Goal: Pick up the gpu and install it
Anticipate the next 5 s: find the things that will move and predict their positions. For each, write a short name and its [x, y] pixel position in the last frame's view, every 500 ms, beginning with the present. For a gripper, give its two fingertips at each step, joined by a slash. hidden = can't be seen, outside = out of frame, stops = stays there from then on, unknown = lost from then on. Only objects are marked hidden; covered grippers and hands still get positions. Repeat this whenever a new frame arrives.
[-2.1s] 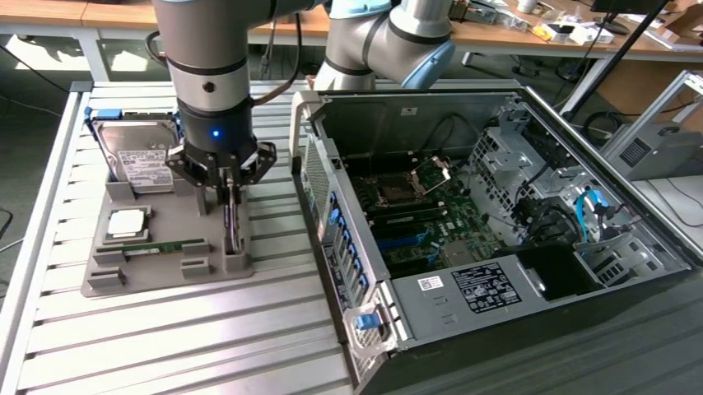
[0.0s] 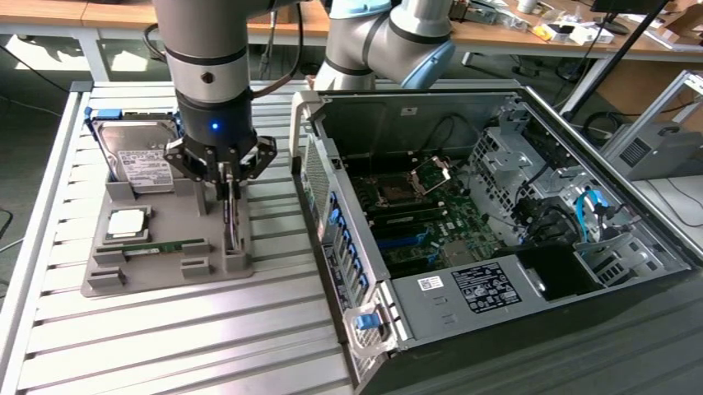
graphics card: [230, 202] [229, 200] [229, 199] [229, 197] [228, 196] [228, 194] [228, 192] [228, 190] [227, 188] stops
gripper: [234, 194]/[221, 195] [234, 192]/[221, 192] [234, 190]/[221, 191] [234, 188]/[221, 189] [233, 187]/[221, 187] [233, 185]/[220, 185] [233, 183]/[220, 184] [233, 181]/[220, 181] [233, 179]/[220, 179] stops

